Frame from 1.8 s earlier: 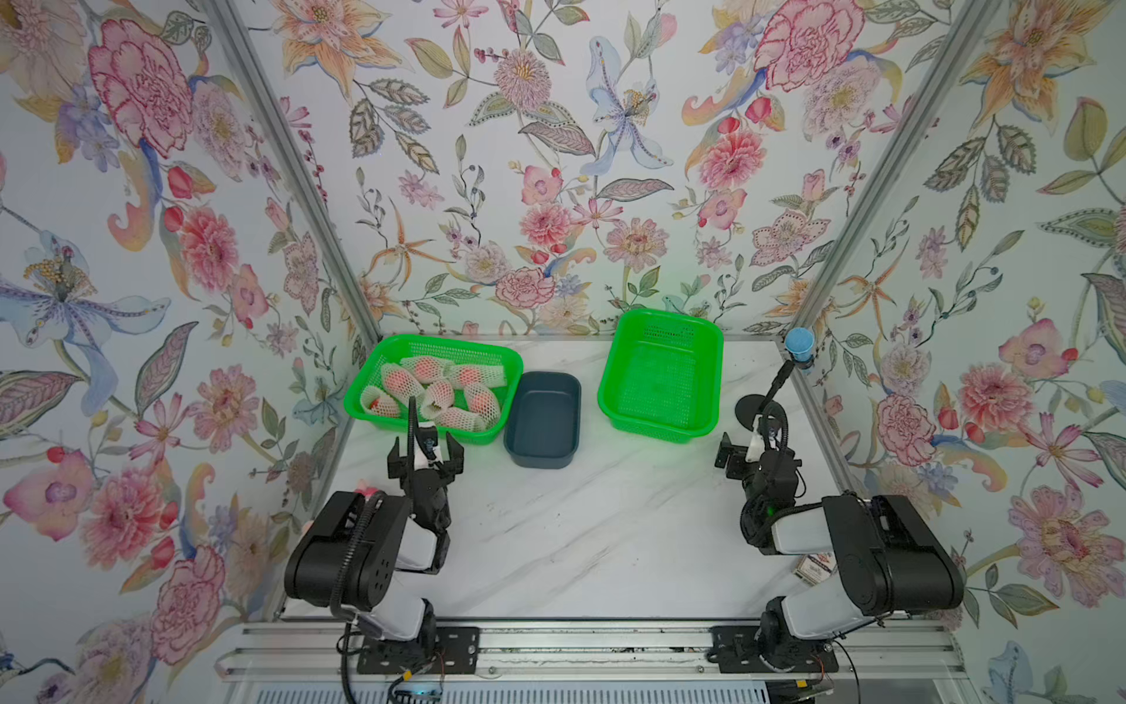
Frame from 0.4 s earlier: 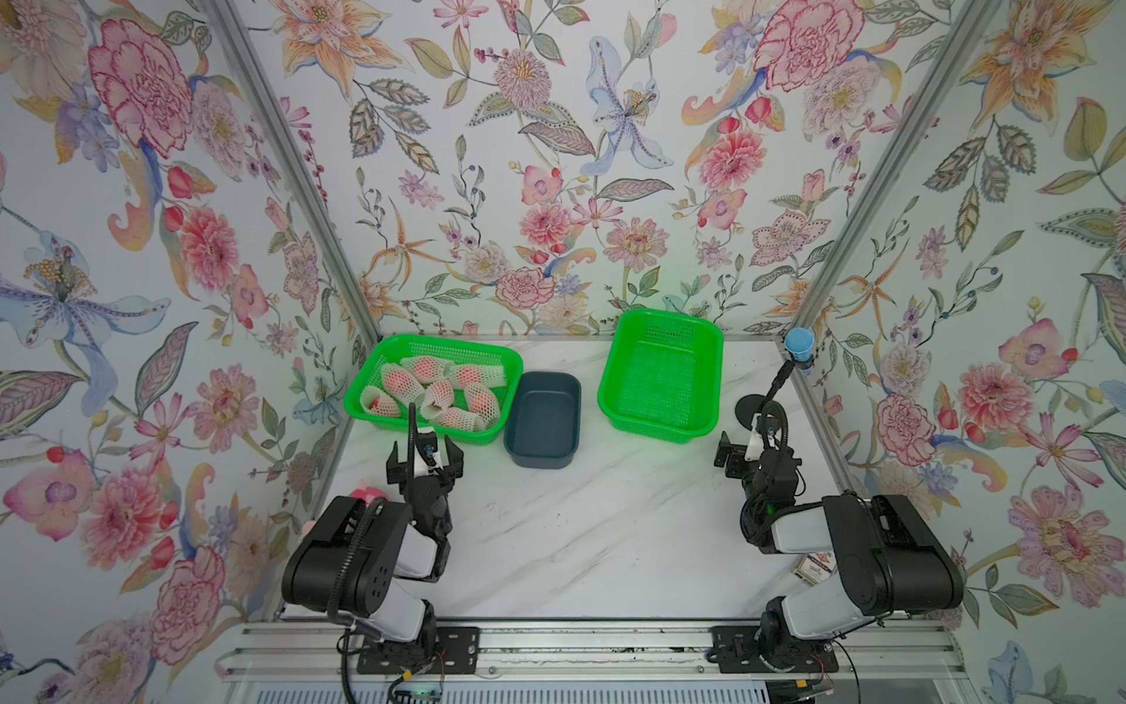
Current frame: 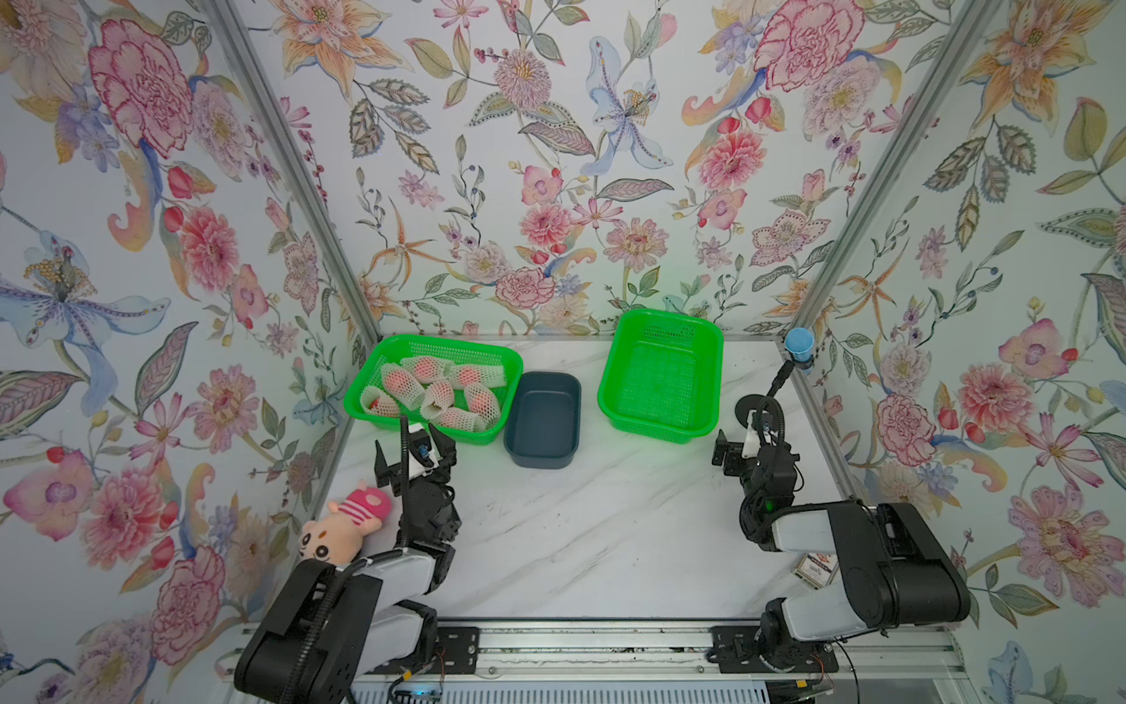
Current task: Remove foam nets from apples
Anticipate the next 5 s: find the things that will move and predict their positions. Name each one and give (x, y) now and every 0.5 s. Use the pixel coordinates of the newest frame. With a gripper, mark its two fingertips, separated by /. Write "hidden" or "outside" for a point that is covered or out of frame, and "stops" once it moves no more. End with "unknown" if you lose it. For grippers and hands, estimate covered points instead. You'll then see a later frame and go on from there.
red apple: (440, 394) hidden hidden (440, 394) (440, 394) (440, 394) (440, 394) (453, 407) (476, 428) (499, 450) (552, 493)
white foam net: (438, 396) hidden hidden (438, 396) (438, 396) (438, 396) (438, 396) (452, 408) (475, 429) (499, 450) (552, 493)
robot's left gripper: (379, 442)/(430, 426) (403, 379)/(453, 371) (435, 380)/(480, 379) (417, 388)/(456, 381) (419, 385)/(452, 379) (425, 392)/(454, 386) (433, 391)/(454, 387) (424, 374)/(446, 370) (427, 387)/(450, 383) (475, 446)/(499, 447) (545, 490)/(567, 498)
robot's right gripper: (721, 432)/(767, 435) (722, 372)/(772, 373) (673, 392)/(717, 384) (657, 411)/(697, 401) (656, 415)/(696, 405) (653, 417)/(694, 408) (653, 418)/(693, 408) (651, 417)/(690, 407) (644, 416)/(682, 406) (620, 434)/(655, 424) (602, 452)/(639, 440)

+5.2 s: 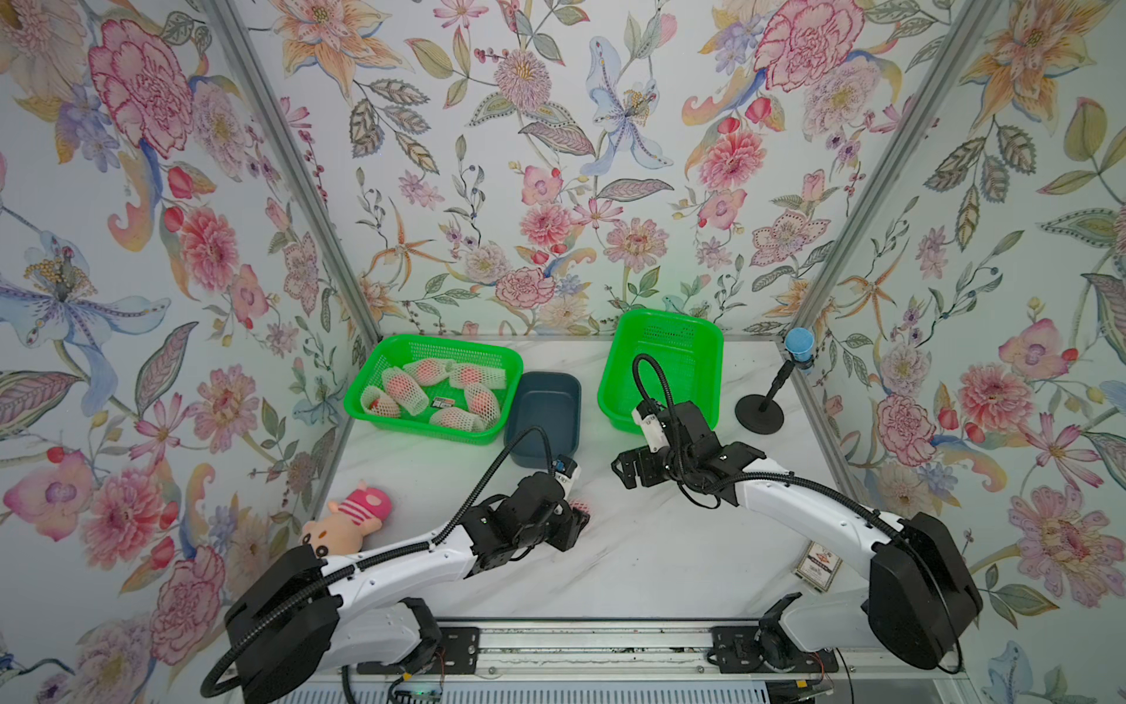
red apple: (577, 512) (582, 530) (577, 535) (570, 539) (569, 540) (569, 540) (567, 539) (564, 536) (562, 535) (565, 532) (585, 524)
white foam net: (577, 512) (582, 530) (579, 535) (574, 539) (571, 540) (569, 540) (567, 539) (564, 536) (562, 534) (558, 525) (570, 527)
robot's left gripper: (567, 507)/(588, 518) (569, 522)/(595, 537) (550, 523)/(588, 547) (541, 539)/(570, 557) (542, 542)/(578, 567) (549, 548)/(571, 562) (547, 548)/(564, 559) stops
robot's right gripper: (613, 466)/(650, 455) (622, 503)/(659, 493) (608, 511)/(642, 495) (607, 521)/(636, 504) (604, 521)/(624, 507) (600, 519)/(613, 509) (586, 526)/(595, 517) (577, 536)/(587, 525) (571, 540)/(583, 523) (557, 544)/(569, 525) (577, 533)/(588, 520)

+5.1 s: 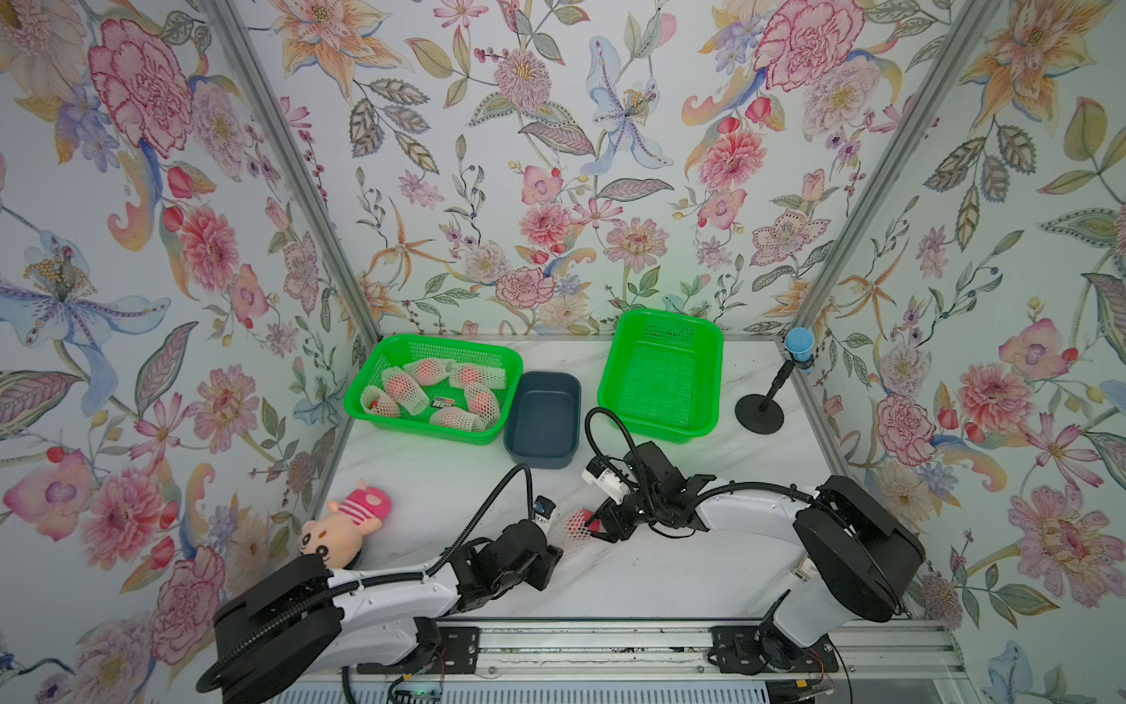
red apple: (589, 523) (593, 510) (594, 496) (596, 492) stops
white foam net: (574, 528) (576, 527) (578, 525) (577, 518) (574, 499) (567, 444) (563, 394) hidden (561, 442) stops
robot's left gripper: (545, 544)/(562, 554) (544, 541)/(563, 552) (544, 539)/(566, 552) (553, 540)/(562, 546) (553, 519)/(557, 521) (547, 456)/(549, 457) (540, 423)/(545, 423) (529, 433)/(565, 434) (527, 417)/(570, 418) (508, 414)/(553, 416) (490, 423)/(536, 424)
robot's right gripper: (583, 531)/(594, 519) (602, 525)/(621, 511) (622, 508)/(646, 498) (623, 502)/(647, 492) (626, 481)/(651, 471) (625, 477)/(655, 464) (617, 485)/(647, 470) (607, 493)/(638, 479) (590, 501)/(620, 485) (581, 498)/(613, 480) (589, 502)/(610, 489)

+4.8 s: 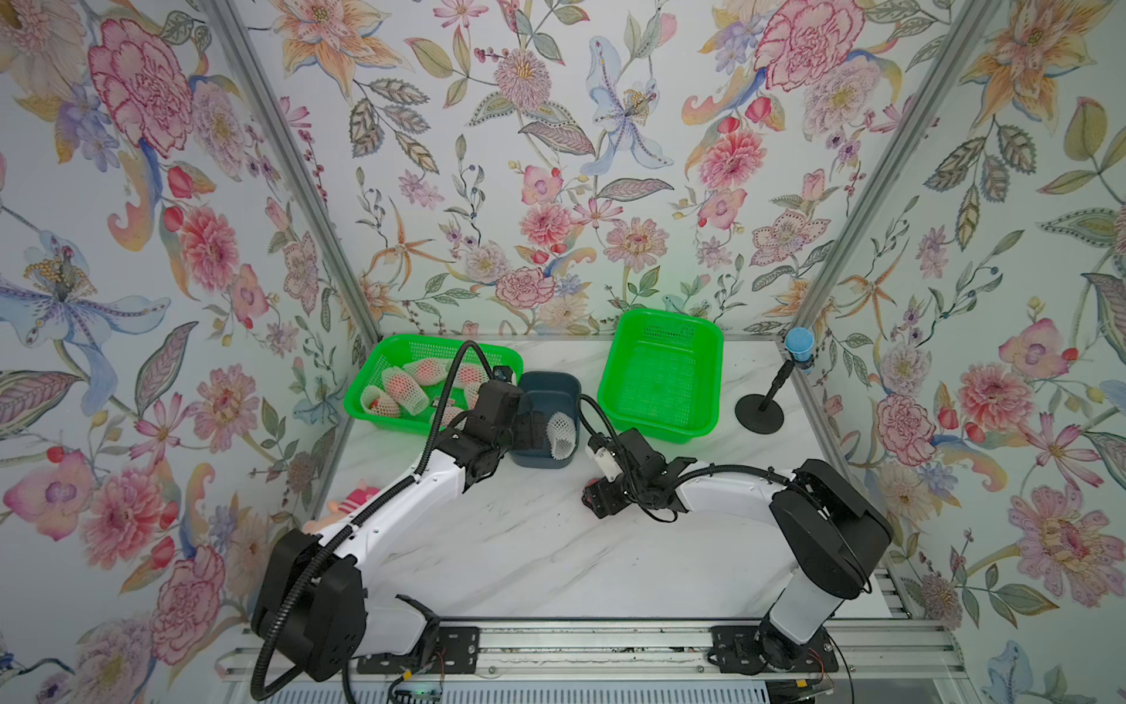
red apple: (596, 495) (603, 479) (655, 408) (667, 387) (648, 377) (638, 375) stops
robot's left gripper: (494, 419)/(539, 420) (493, 428)/(538, 431) (513, 436)/(553, 441) (525, 437)/(562, 443) (521, 416)/(562, 424) (494, 426)/(539, 434) (460, 428)/(506, 428) (450, 407)/(487, 404) (463, 392)/(487, 388) (475, 391)/(483, 389) (477, 386)/(478, 386)
robot's right gripper: (584, 501)/(611, 485) (594, 490)/(614, 477) (643, 416)/(664, 411) (656, 391)/(675, 390) (637, 380)/(655, 381) (624, 376)/(645, 378) (619, 377)/(647, 378) (623, 371)/(658, 366) (631, 410)/(669, 398) (642, 421)/(680, 408) (625, 429)/(659, 411)

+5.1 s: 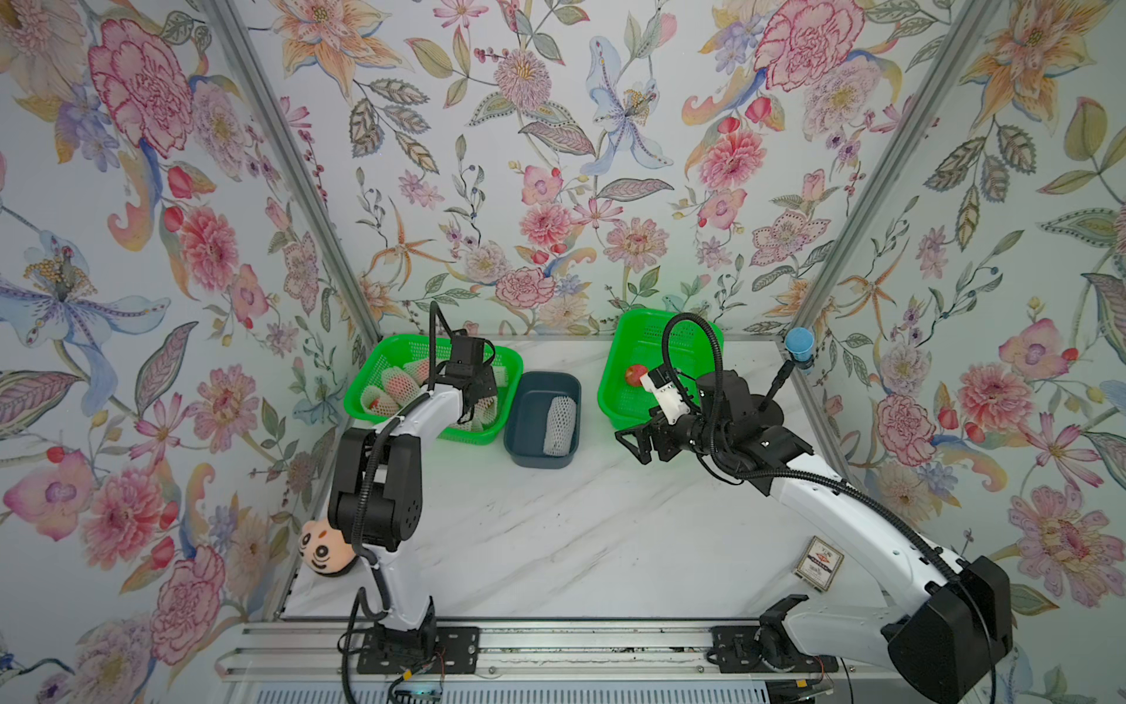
red apple: (482, 403) (505, 426) (531, 455) (558, 484) (586, 515) (588, 524) (586, 520) (584, 519) (577, 517) stops
white foam net: (482, 405) (505, 428) (531, 457) (558, 486) (584, 517) (586, 526) (586, 522) (583, 519) (577, 517) stops
robot's left gripper: (475, 380)/(476, 380) (468, 372)/(469, 372) (496, 402)/(497, 403) (561, 473)/(562, 473) (593, 503)/(594, 504) (583, 498)/(598, 513) (567, 500)/(598, 532) (571, 533)/(584, 546) (562, 531)/(564, 533) (556, 525)/(557, 526) (556, 521)/(557, 522)
robot's right gripper: (618, 435)/(650, 413) (607, 439)/(638, 417) (602, 444)/(630, 423) (617, 464)/(647, 451) (628, 484)/(660, 476) (626, 485)/(660, 477) (621, 485)/(653, 476) (618, 489)/(649, 478) (612, 480)/(628, 472) (593, 476)/(602, 471) (590, 501)/(597, 495)

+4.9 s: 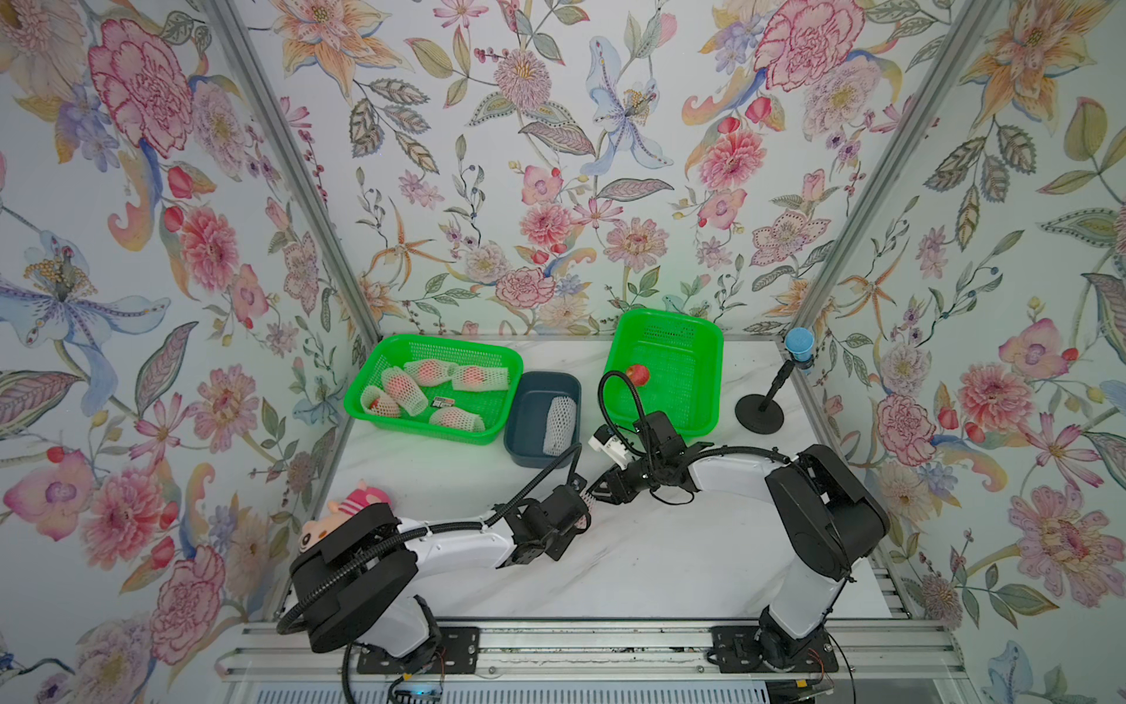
red apple: (575, 514) (577, 509) (581, 504) (582, 503) (584, 503) (584, 503) (584, 503) (586, 503) (598, 501) (612, 484) (624, 461)
robot's right gripper: (587, 495)/(594, 489) (594, 511)/(601, 504) (617, 480)/(624, 477) (595, 488)/(599, 485) (600, 488)/(604, 485) (590, 503)/(594, 500) (586, 508)/(594, 498) (579, 520)/(590, 507) (584, 513)/(594, 504) (607, 505)/(619, 497) (627, 481)/(641, 475)

